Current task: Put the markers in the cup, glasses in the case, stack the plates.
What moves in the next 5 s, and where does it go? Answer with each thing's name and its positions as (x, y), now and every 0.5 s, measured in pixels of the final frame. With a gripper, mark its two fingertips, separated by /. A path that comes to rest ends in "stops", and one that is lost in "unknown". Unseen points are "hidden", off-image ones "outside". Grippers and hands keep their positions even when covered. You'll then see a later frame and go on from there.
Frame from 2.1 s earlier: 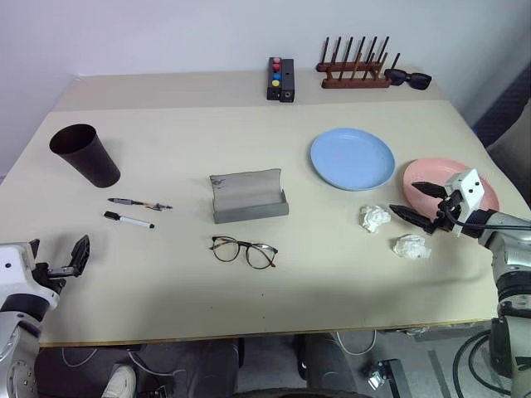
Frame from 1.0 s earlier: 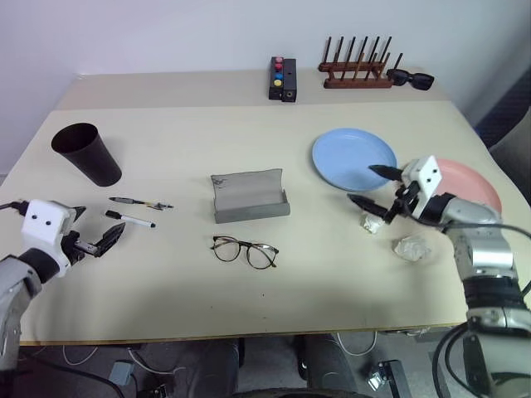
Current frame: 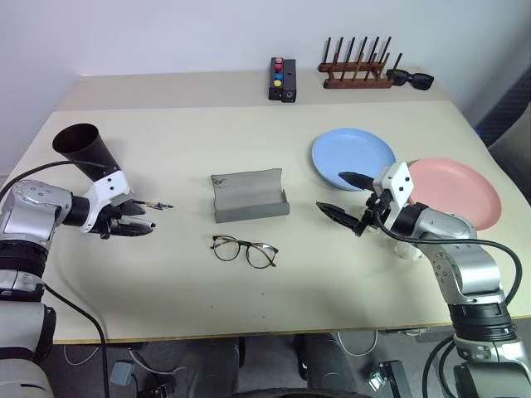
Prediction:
white marker with black cap: (129, 220) (136, 194) (121, 153) (42, 93) (53, 117) (60, 123) hidden hidden hidden hidden hidden
clear pen with dark grip: (139, 204) (139, 204) (139, 204) (139, 204) (139, 204) (139, 204) (139, 204) (139, 204) (138, 205) (134, 208) (125, 169)
left gripper: (146, 211)/(154, 231) (151, 184)/(154, 190) (127, 133)/(131, 137) (27, 66)/(35, 67) (38, 94)/(46, 92) (46, 100)/(54, 98) (37, 100)/(69, 97) (113, 90)/(154, 119) (149, 196)/(158, 223) (154, 203)/(156, 214) (140, 150)/(144, 154)
right gripper: (338, 173)/(315, 202) (303, 183)/(285, 218) (264, 189)/(250, 230) (246, 174)/(228, 215) (240, 174)/(221, 215) (238, 175)/(219, 215) (238, 174)/(218, 214) (242, 172)/(223, 210) (242, 191)/(229, 232) (241, 191)/(228, 232) (241, 181)/(225, 222)

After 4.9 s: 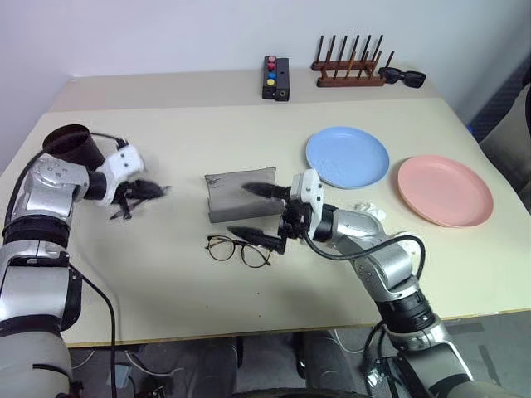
clear pen with dark grip: (139, 203) (70, 70) (20, 92) (39, 90) (52, 123) (57, 138) hidden (80, 146) stops
gray glasses case: (248, 197) (248, 197) (248, 197) (248, 197) (248, 197) (248, 197) (248, 197) (248, 197) (237, 195) (226, 193) (219, 208)
left gripper: (162, 188)/(164, 193) (59, 41)/(67, 42) (4, 64)/(11, 62) (20, 65)/(28, 63) (36, 99)/(46, 96) (33, 105)/(53, 102) (37, 86)/(71, 83) (202, 159)/(223, 191) (205, 183)/(221, 204) (209, 207)/(218, 216) (203, 229)/(208, 238)
right gripper: (241, 186)/(227, 227) (239, 165)/(220, 207) (234, 164)/(215, 206) (234, 164)/(215, 206) (233, 164)/(214, 206) (231, 161)/(212, 204) (236, 162)/(218, 204) (288, 180)/(274, 219) (292, 189)/(277, 227) (296, 197)/(280, 235) (292, 198)/(277, 237)

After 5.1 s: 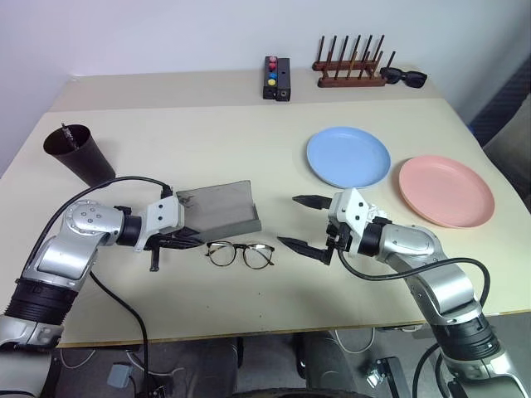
gray glasses case: (218, 212) (218, 211) (218, 211) (218, 211) (218, 211) (218, 211) (218, 211) (217, 214) (215, 219) (217, 224) (218, 227)
round-framed eyeglasses: (241, 254) (241, 254) (241, 254) (241, 252) (242, 250) (230, 234) (217, 219) (215, 221) (215, 228) (215, 229) hidden
left gripper: (202, 234)/(206, 243) (207, 197)/(212, 224) (246, 240)/(241, 269) (246, 245)/(243, 262) (246, 249)/(246, 255) (234, 234)/(235, 239) (223, 219)/(225, 224) (218, 196)/(222, 204) (215, 158)/(221, 172) (210, 183)/(211, 186) (215, 214)/(216, 217)
right gripper: (291, 198)/(276, 237) (290, 201)/(275, 240) (295, 213)/(283, 253) (295, 217)/(283, 257) (295, 217)/(283, 258) (294, 217)/(283, 258) (294, 217)/(283, 258) (293, 217)/(283, 258) (292, 217)/(282, 258) (291, 214)/(280, 255) (289, 213)/(278, 253)

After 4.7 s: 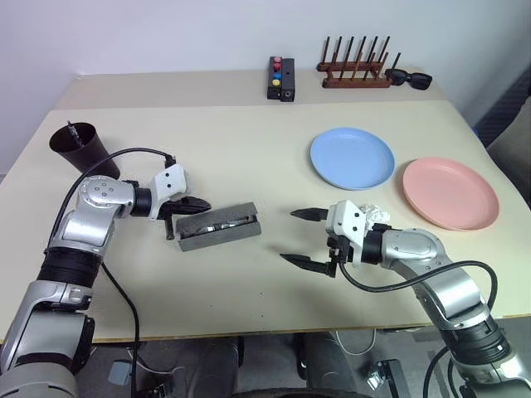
pink plate: (450, 193) (450, 193) (450, 193) (450, 193) (450, 193) (455, 191) (399, 142) (360, 144) (354, 154) stops
crumpled white tissue: (373, 217) (373, 217) hidden hidden (373, 217) (373, 217) (373, 217) (373, 217) (373, 217) (373, 217) (368, 199)
left gripper: (211, 205)/(212, 208) (218, 220)/(219, 223) (217, 189)/(217, 192) (235, 204)/(236, 207) (254, 219)/(255, 223) (266, 223)/(267, 226) (263, 208)/(264, 211) (256, 199)/(257, 202) (257, 196)/(258, 200) (265, 198)/(266, 201) (268, 201)/(269, 204)
right gripper: (290, 213)/(279, 254) (289, 212)/(278, 253) (304, 192)/(290, 231) (358, 195)/(342, 223) (412, 198)/(393, 215) (422, 204)/(416, 211) (375, 167)/(371, 172) (344, 164)/(343, 170) (370, 169)/(351, 191) (378, 194)/(353, 221) (368, 191)/(356, 202)

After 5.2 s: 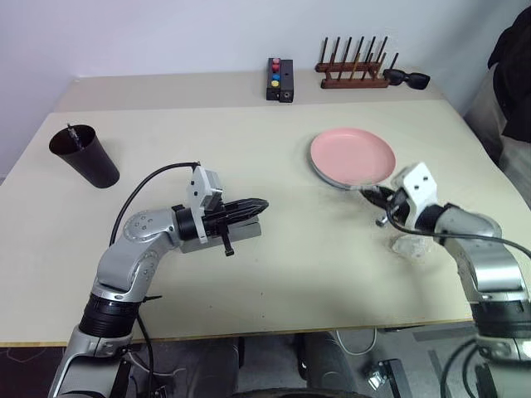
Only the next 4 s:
crumpled white tissue: (366, 190) (360, 170) (361, 172) (361, 172) (363, 171) (372, 167) (375, 166) (379, 166) (381, 165)
crumpled white tissue: (411, 246) (411, 246) (411, 246) (410, 241) (394, 201) (363, 170) (363, 173) stops
left gripper: (268, 201)/(269, 205) (267, 202)/(268, 206) (270, 203)/(270, 206) (274, 208)/(275, 211) (269, 205)/(270, 208) (248, 201)/(249, 204) (194, 213)/(196, 216) (140, 226)/(142, 228) (109, 229)/(111, 231)
right gripper: (365, 186)/(359, 190) (357, 165)/(348, 168) (402, 192)/(378, 215) (409, 228)/(390, 248) (389, 199)/(384, 203) (363, 169)/(356, 174) (388, 176)/(378, 184) (414, 182)/(401, 194) (429, 187)/(414, 200)

